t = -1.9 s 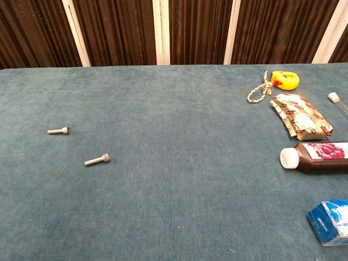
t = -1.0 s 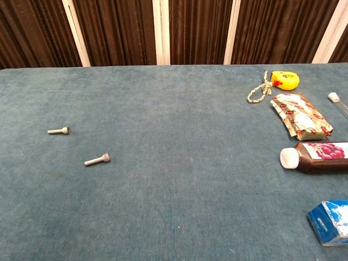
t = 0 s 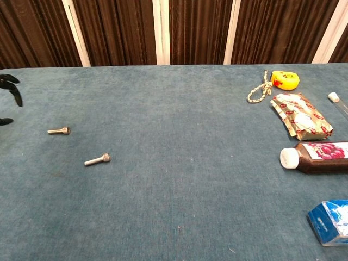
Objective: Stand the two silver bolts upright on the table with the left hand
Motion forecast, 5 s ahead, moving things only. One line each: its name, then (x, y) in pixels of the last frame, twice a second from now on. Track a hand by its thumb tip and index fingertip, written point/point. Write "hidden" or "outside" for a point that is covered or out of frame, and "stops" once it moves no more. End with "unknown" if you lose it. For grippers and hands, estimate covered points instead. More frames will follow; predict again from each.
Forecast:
silver bolt: (59, 131) (59, 131) (59, 131) (59, 131) (59, 132) (58, 132) (59, 130) (55, 118) (39, 111) (34, 120) (38, 126)
left robot hand: (12, 120)/(21, 105) (37, 127)/(43, 115) (53, 133)/(57, 123) (54, 136)/(58, 128) (53, 136)/(54, 129) (50, 136)/(52, 129) (52, 132)/(53, 126) (46, 118)/(48, 112) (29, 110)/(32, 105) (23, 117)/(28, 112) (32, 124)/(37, 117)

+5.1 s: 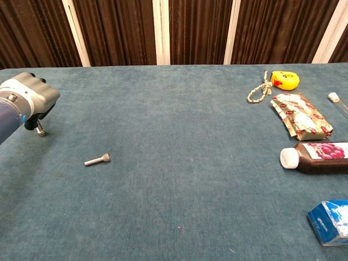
left robot hand: (34, 125)/(40, 118) (47, 121)/(61, 103) (63, 109)/(71, 96) (55, 139)/(65, 127) (60, 155)/(69, 143) (66, 161)/(74, 149) (70, 163)/(76, 152) (75, 165)/(81, 153) (85, 164)/(90, 151) (94, 165)/(98, 154) (90, 164)/(94, 153)

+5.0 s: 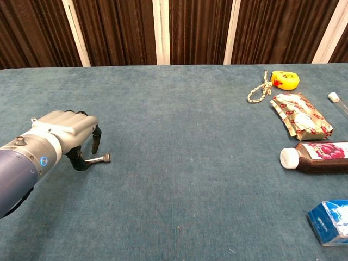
silver bolt: (98, 160) (98, 160) (98, 160) (97, 160) (95, 159) (88, 144) (72, 117) (63, 116) (62, 126) (66, 133) hidden
left robot hand: (90, 164)/(94, 153) (91, 166)/(94, 156) (90, 166)/(94, 157) (88, 165)/(91, 158) (87, 162)/(90, 156) (79, 145)/(82, 139) (61, 117)/(66, 111) (55, 116)/(61, 109) (55, 125)/(63, 118) (60, 132)/(68, 126) (62, 134)/(70, 127)

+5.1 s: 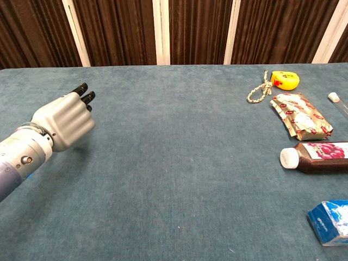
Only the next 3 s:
left robot hand: (62, 134)/(70, 128) (62, 135)/(72, 129) (67, 128)/(95, 113) (47, 101)/(79, 71) (8, 63)/(27, 18) outside outside

